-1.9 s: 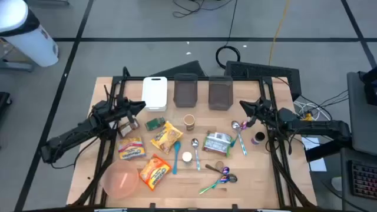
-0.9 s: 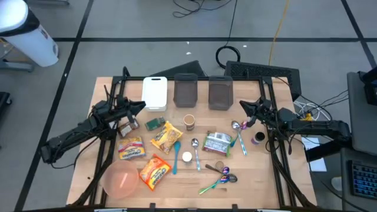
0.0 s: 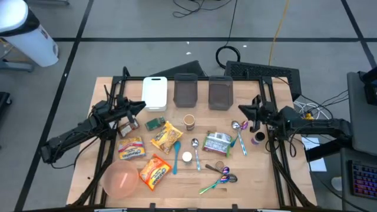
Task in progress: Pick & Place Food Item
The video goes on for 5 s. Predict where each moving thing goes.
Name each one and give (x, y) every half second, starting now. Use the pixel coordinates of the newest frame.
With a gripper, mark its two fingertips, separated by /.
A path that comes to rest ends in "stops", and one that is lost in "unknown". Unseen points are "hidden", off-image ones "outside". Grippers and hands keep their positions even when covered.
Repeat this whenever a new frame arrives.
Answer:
robot's left gripper: (146, 103)/(147, 105) (146, 103)/(147, 105) (143, 96)/(142, 97) (136, 90)/(135, 91) (137, 88)/(137, 91) (159, 89)/(159, 92) (176, 81)/(179, 87) (197, 85)/(201, 91) (186, 102)/(190, 108) (183, 105)/(186, 115) (187, 111)/(190, 121)
robot's right gripper: (239, 106)/(239, 106) (228, 84)/(228, 84) (198, 82)/(198, 82) (195, 84)/(195, 84) (193, 88)/(193, 87) (191, 99)/(192, 94) (209, 101)/(210, 90) (213, 102)/(212, 92) (214, 119)/(214, 110) (213, 120)/(213, 114) (214, 117)/(212, 109)

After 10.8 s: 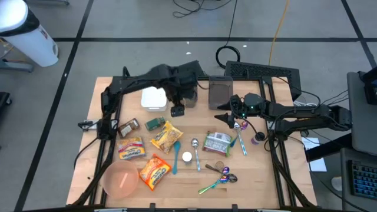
paper cup: (180, 102) (162, 95) (145, 88) (144, 92) (154, 102) (163, 107) (162, 92) (156, 82) (151, 82) (152, 87) (151, 88)
robot's left gripper: (177, 101)/(179, 112) (160, 73)/(165, 83) (138, 72)/(145, 81) (135, 95)/(142, 103) (148, 108)/(150, 118) (163, 107)/(166, 116) (162, 83)/(166, 92) (155, 75)/(161, 82) (148, 78)/(156, 83) (148, 82)/(157, 86) (146, 81)/(154, 84)

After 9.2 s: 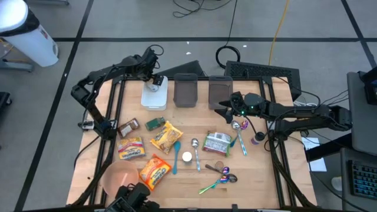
robot's left gripper: (148, 79)/(157, 82) (149, 73)/(158, 76) (159, 76)/(167, 80) (160, 82)/(166, 86) (157, 81)/(162, 85) (155, 81)/(160, 85) (161, 80)/(166, 84) (158, 77)/(162, 80) (151, 102)/(154, 104) (144, 118)/(148, 122) (147, 117)/(150, 123)
robot's right gripper: (214, 110)/(219, 103) (214, 110)/(219, 103) (214, 110)/(219, 104) (214, 110)/(219, 104) (214, 110)/(219, 104) (214, 110)/(219, 104) (214, 110)/(219, 104) (214, 113)/(218, 106) (214, 113)/(218, 106) (214, 105)/(219, 100) (214, 98)/(217, 95)

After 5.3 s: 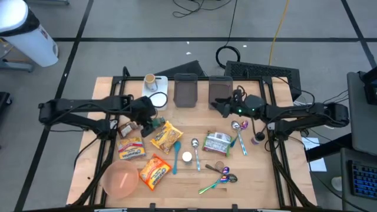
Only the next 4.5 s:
yellow snack bag: (167, 137) (167, 137) (167, 137) (167, 137) (167, 137) (167, 137) (167, 137) (168, 137) (181, 118) (183, 118)
robot's left gripper: (153, 122)/(156, 131) (161, 124)/(163, 133) (162, 122)/(165, 130) (164, 125)/(166, 130) (165, 125)/(166, 128) (165, 126)/(166, 128) (165, 127)/(166, 129) (167, 127)/(167, 127) (177, 116)/(177, 116) (178, 115)/(178, 115)
robot's right gripper: (211, 103)/(215, 99) (204, 110)/(208, 106) (203, 111)/(206, 107) (203, 111)/(206, 107) (203, 111)/(206, 107) (203, 111)/(206, 107) (203, 111)/(206, 107) (203, 111)/(206, 107) (203, 111)/(206, 107) (195, 112)/(198, 103)

